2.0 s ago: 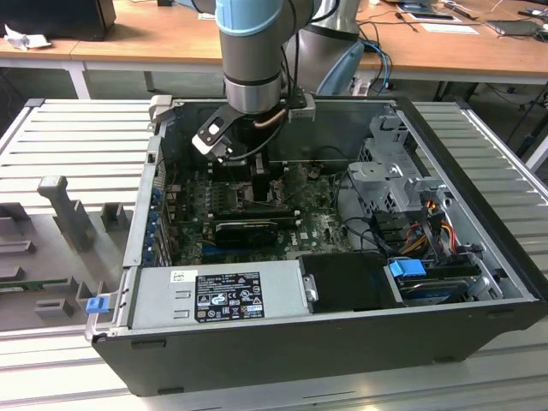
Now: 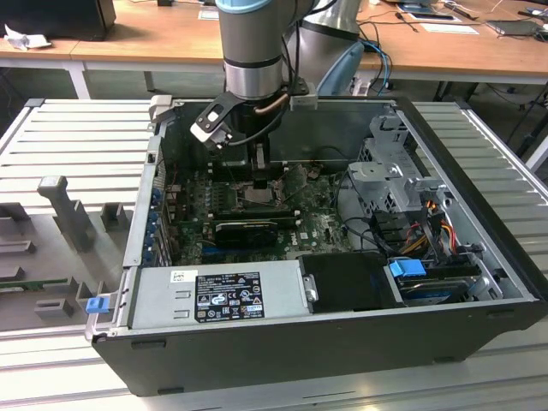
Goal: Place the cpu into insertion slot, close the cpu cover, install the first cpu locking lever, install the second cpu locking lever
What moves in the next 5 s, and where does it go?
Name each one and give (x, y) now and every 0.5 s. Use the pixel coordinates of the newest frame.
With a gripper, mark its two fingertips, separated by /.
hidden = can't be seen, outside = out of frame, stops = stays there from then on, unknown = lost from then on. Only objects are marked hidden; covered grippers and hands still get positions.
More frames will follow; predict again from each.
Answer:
gripper: (261, 199)/(261, 199) (262, 197)/(262, 197) (262, 196)/(262, 195) (268, 195)/(268, 195) (270, 194)/(270, 194) (270, 187)/(270, 187) (274, 187)/(274, 186) (276, 186)/(276, 186) (276, 184)/(276, 184) (278, 184)/(278, 183) (281, 183)/(281, 183)

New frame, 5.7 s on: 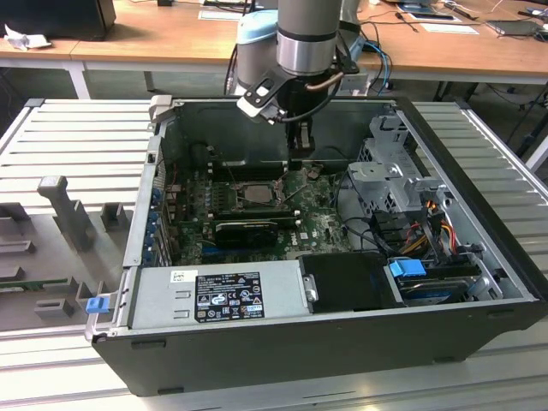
metal CPU socket cover: (293, 183) (293, 183) (293, 183) (293, 183) (293, 183) (292, 183) (291, 182) (287, 181) (282, 179) (278, 180) (268, 187)
gripper: (296, 179)/(296, 179) (302, 179)/(302, 178) (310, 178)/(310, 178) (319, 181)/(319, 181) (317, 185)/(317, 184) (315, 185)/(315, 185) (313, 185)/(312, 185) (306, 186)/(306, 185) (299, 186)/(298, 186) (290, 187)/(290, 186) (282, 187)/(282, 187)

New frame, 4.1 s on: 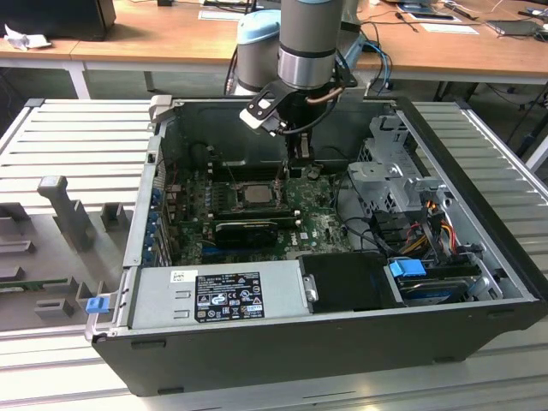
metal CPU socket cover: (281, 179) (277, 180) (266, 188) (259, 193) stops
gripper: (297, 186)/(297, 186) (288, 187)/(288, 187) (280, 187)/(280, 187) (273, 188)/(273, 187) (267, 188)/(267, 188) (264, 190)/(264, 190) (262, 194)/(262, 194) (259, 195)/(259, 194) stops

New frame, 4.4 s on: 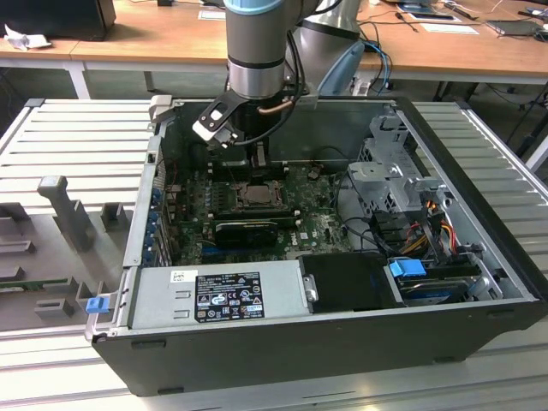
gripper: (257, 195)/(257, 194) (257, 194)/(257, 193) (257, 193)/(257, 192) (257, 189)/(257, 189) (257, 187)/(257, 186) (257, 185)/(257, 184) stops

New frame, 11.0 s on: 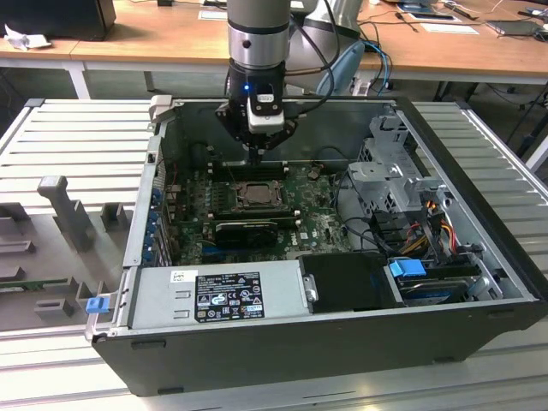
gripper: (255, 174)/(255, 174) (255, 174)/(255, 174) (253, 174)/(253, 174) (250, 175)/(250, 175) (247, 176)/(247, 176) (246, 176)/(246, 176) (241, 178)/(240, 178) (240, 180)/(240, 180) (230, 181)/(229, 181) (219, 182)/(219, 182) (214, 179)/(213, 179)

